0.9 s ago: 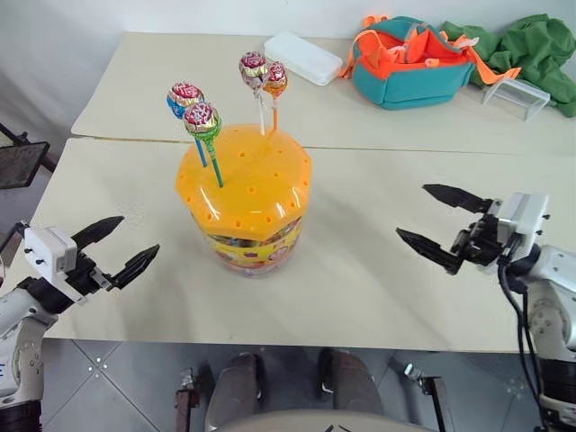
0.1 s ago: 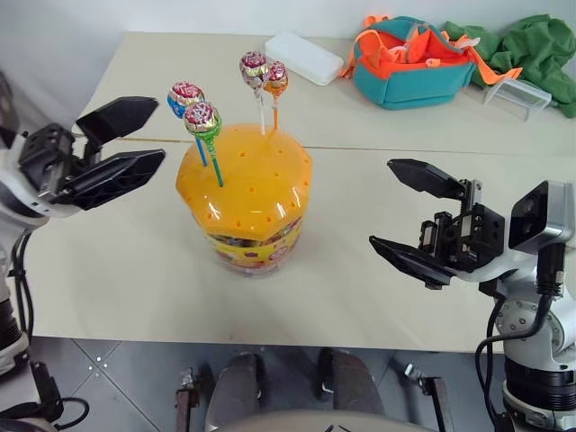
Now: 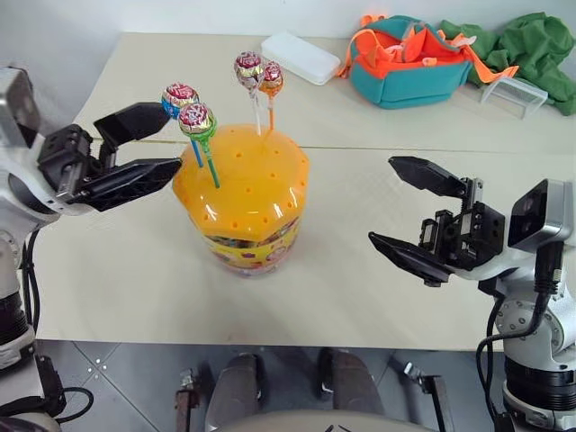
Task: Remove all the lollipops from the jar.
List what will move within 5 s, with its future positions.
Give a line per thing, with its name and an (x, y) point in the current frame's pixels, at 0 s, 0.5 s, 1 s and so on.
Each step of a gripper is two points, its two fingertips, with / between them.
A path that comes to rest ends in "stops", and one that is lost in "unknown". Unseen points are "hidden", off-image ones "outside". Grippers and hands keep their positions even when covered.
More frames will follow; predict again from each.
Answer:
blue lollipop: (184, 116) (172, 93) (111, 172) (104, 254) (108, 274) (107, 274) (100, 282) (102, 280) (95, 287) (90, 291) (85, 296)
green lollipop: (201, 135) (202, 134) (197, 135) (206, 133) (210, 133) (199, 117) (96, 60) (72, 252) (132, 229) hidden hidden
orange lollipop: (271, 89) (274, 88) (268, 91) (276, 90) (279, 90) (277, 87) (267, 89) (270, 89) (254, 90) (245, 90) (237, 90)
maroon and white lollipop: (251, 84) (258, 82) (254, 84) (264, 84) (268, 84) (263, 81) (248, 86) (256, 86) (241, 88) (230, 89) (219, 90)
left gripper: (174, 109)/(182, 162) (179, 112)/(182, 127) (119, 188)/(121, 193) (91, 250)/(104, 259) (146, 176)/(150, 208) (203, 130)/(204, 149) (126, 64)/(129, 68) (88, 252)/(92, 255) (66, 228)/(93, 244) (70, 197)/(91, 221) (75, 168)/(89, 199)
right gripper: (388, 160)/(368, 234) (389, 159)/(365, 232) (358, 207)/(360, 285) (359, 211)/(363, 289) (417, 166)/(398, 242) (430, 165)/(404, 241) (385, 191)/(376, 288) (344, 229)/(358, 304) (349, 165)/(353, 240) (307, 142)/(309, 195) (261, 122)/(261, 152)

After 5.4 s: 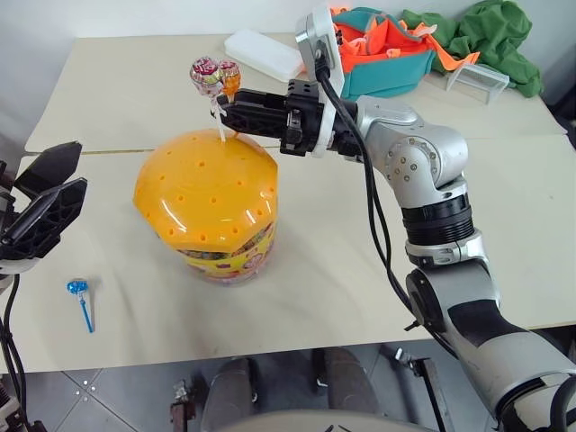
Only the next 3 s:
orange lollipop: (230, 90) (351, 162) (434, 240) (431, 261) (435, 263) (439, 265) (440, 266)
maroon and white lollipop: (211, 91) (208, 91) (206, 91) (216, 86) (258, 61) (300, 35) (376, 32)
left gripper: (80, 142)/(86, 180) (100, 173)/(104, 222) (114, 196)/(120, 257) (104, 190)/(116, 251) (105, 184)/(118, 244) (105, 178)/(119, 238) (119, 183)/(131, 246)
right gripper: (221, 104)/(220, 115) (341, 172)/(339, 176) (421, 218)/(419, 234) (387, 169)/(385, 206) (341, 118)/(339, 142) (295, 66)/(293, 79) (339, 66)/(337, 73)

